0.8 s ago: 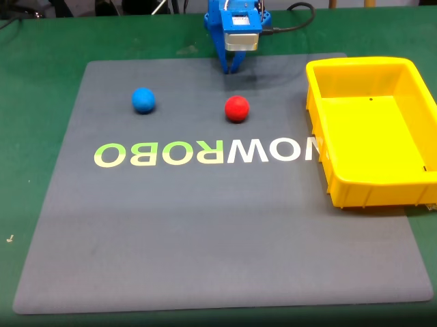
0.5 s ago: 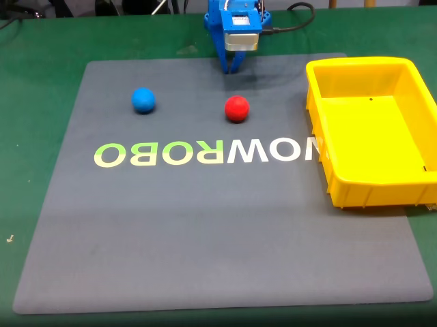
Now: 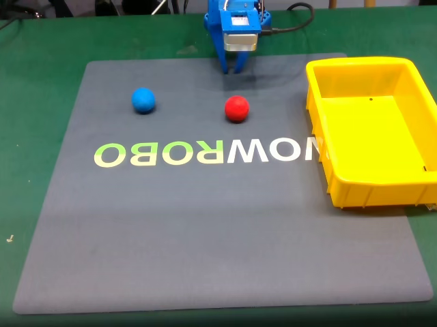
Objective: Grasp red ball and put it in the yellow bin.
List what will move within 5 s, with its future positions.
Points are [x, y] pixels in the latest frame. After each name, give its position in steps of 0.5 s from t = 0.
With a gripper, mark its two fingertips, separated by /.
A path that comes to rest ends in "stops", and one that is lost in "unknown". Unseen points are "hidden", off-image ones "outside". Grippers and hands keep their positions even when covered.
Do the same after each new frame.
red ball: [237, 108] [237, 108] [237, 108] [237, 108] [237, 108] [233, 110] [235, 99] [287, 69] [344, 54] [376, 79] [392, 120]
blue robot gripper: [226, 73]/[236, 72] [222, 72]/[262, 68] [214, 85]/[256, 82] [206, 98]/[251, 97] [214, 113]/[259, 112] [219, 116]/[248, 116] [223, 108]/[247, 108] [276, 81]/[301, 78] [335, 67]/[358, 61] [361, 66]/[388, 54] [340, 60]/[371, 46]

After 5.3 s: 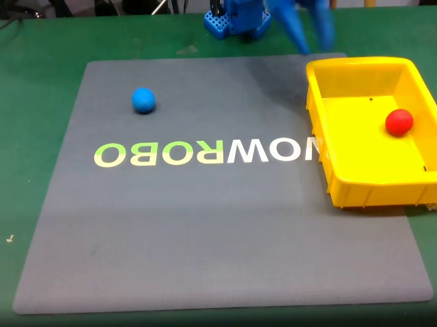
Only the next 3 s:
blue robot gripper: [306, 53]/[327, 48] [267, 64]/[280, 62] [236, 73]/[242, 73] stops

